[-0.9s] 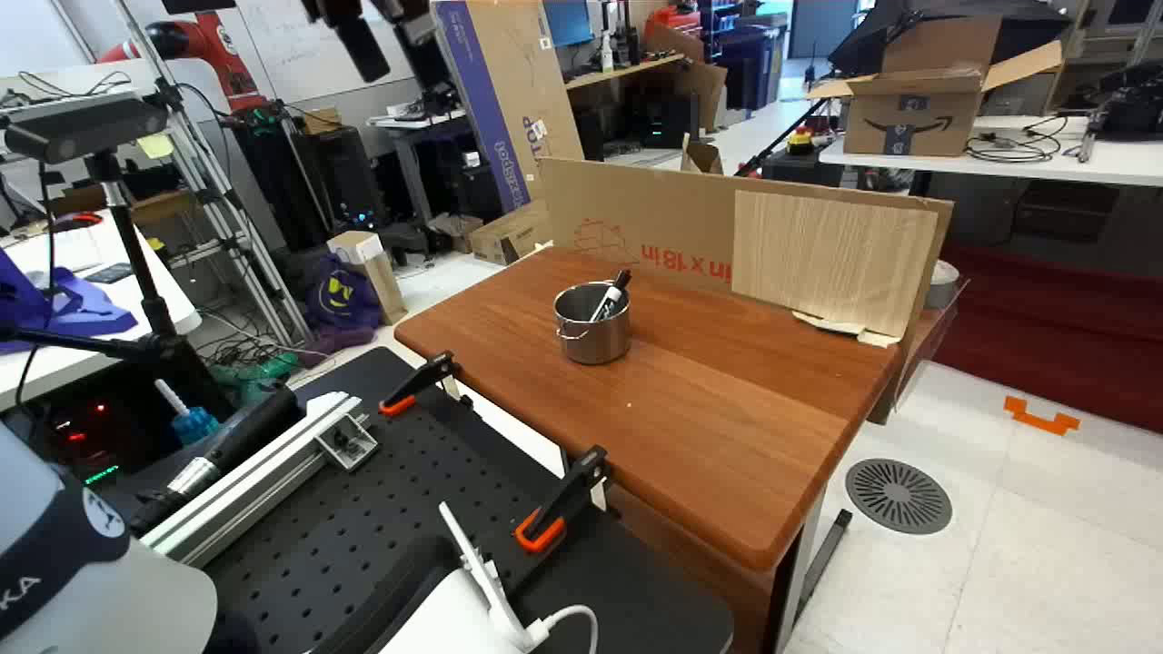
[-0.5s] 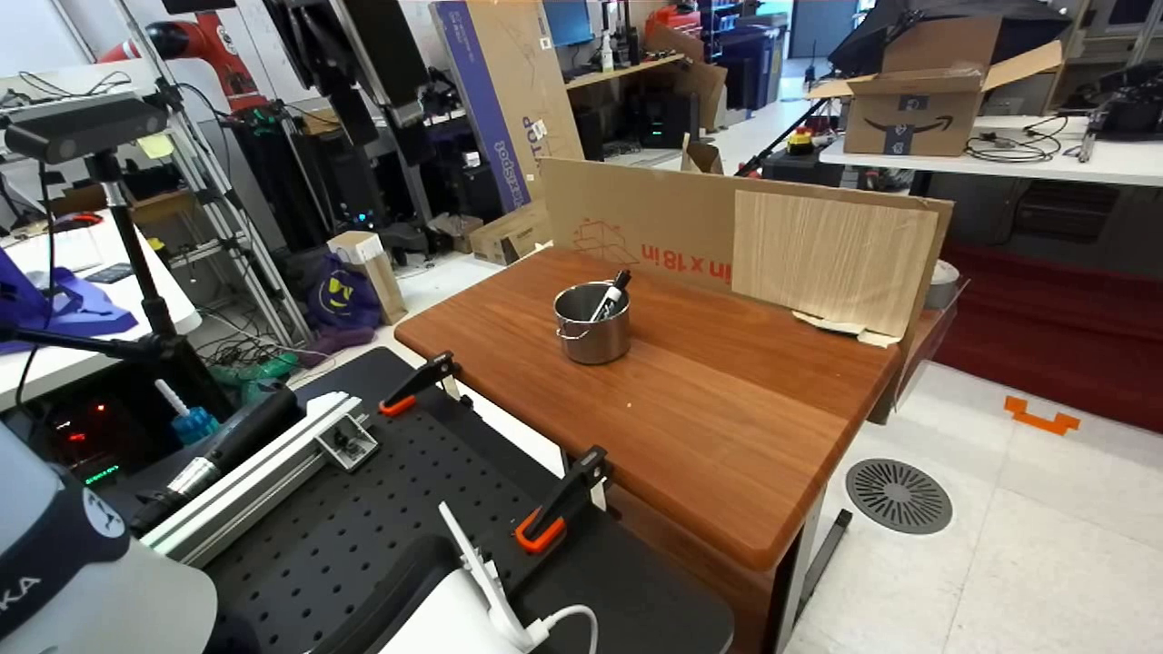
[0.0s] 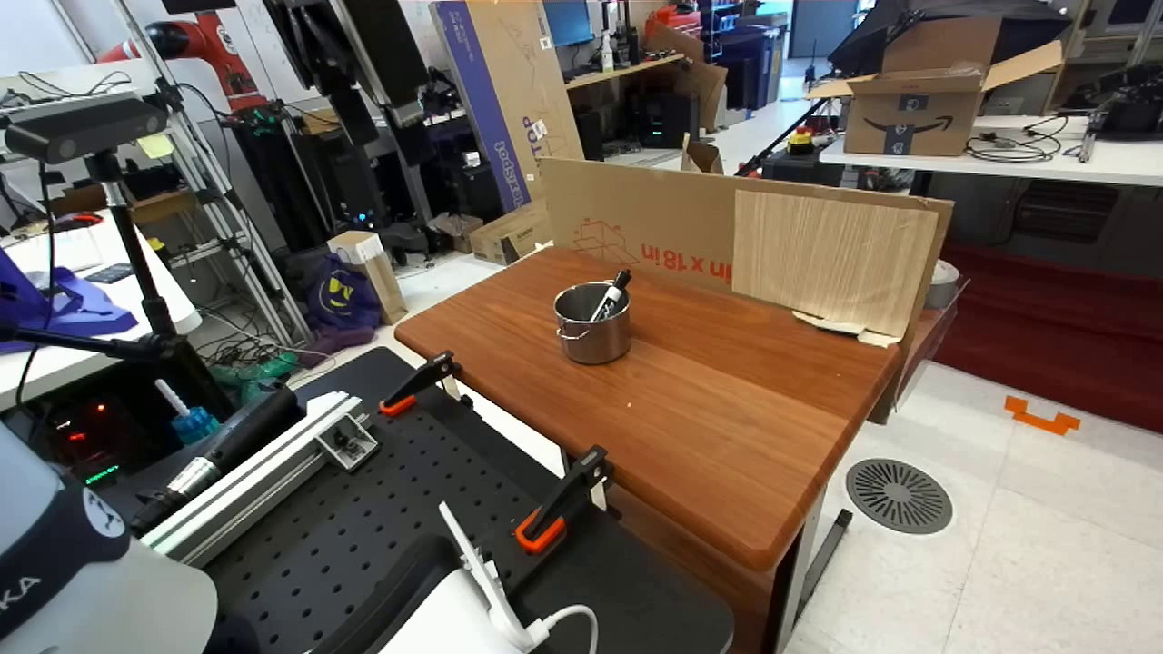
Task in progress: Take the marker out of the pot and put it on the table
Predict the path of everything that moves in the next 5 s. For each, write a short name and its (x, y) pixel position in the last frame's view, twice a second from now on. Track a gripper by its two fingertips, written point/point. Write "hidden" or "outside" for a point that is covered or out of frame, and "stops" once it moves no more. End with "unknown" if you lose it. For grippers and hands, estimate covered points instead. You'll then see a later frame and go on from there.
white marker with black cap: (605, 303) (605, 303) (605, 303) (605, 303) (605, 303) (605, 303) (605, 303) (605, 303) (600, 303) (598, 302) (601, 280)
gripper: (420, 160)/(370, 145) (425, 143)/(373, 130) (464, 134)/(412, 122) (541, 154)/(491, 138) (598, 200)/(553, 181) (632, 240)/(590, 223) (640, 259)/(600, 243) (637, 281)/(600, 266) (628, 287)/(612, 280) (625, 283)/(617, 279) (631, 258)/(623, 255)

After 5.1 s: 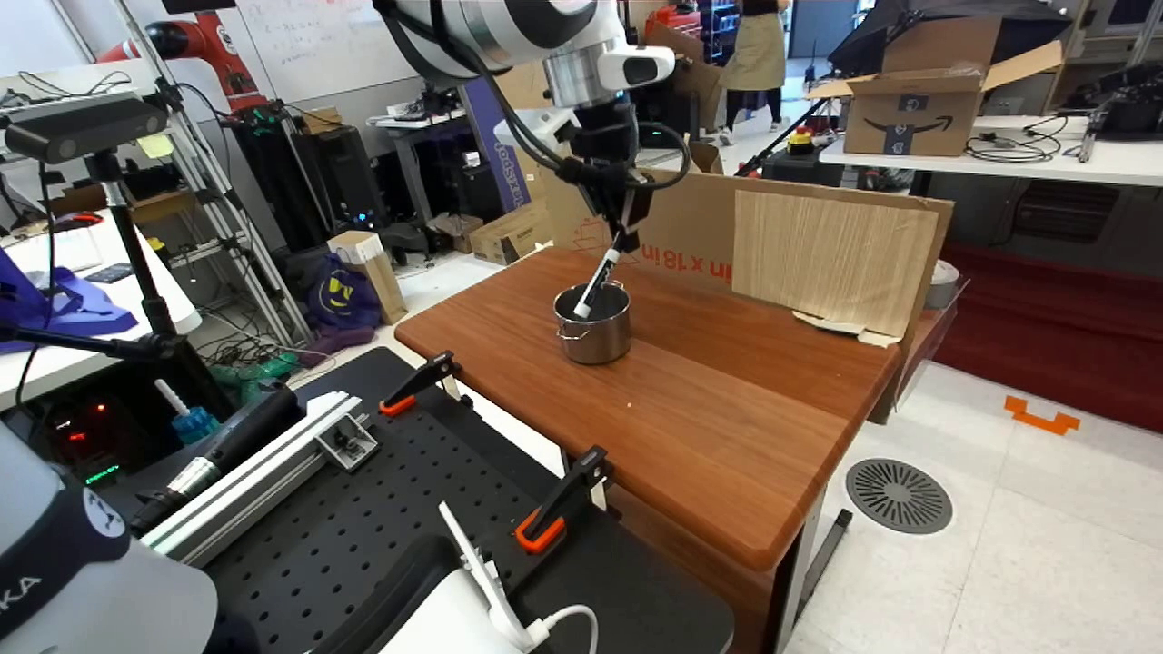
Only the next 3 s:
white marker with black cap: (602, 276) (604, 210) (560, 227) (549, 262) (540, 280) (539, 287) (540, 290)
gripper: (633, 249)/(624, 247) (636, 174)/(627, 172) (587, 197)/(579, 195) (568, 242)/(561, 239) (569, 258)/(562, 256) (572, 279)/(565, 277) (580, 278)/(560, 273)

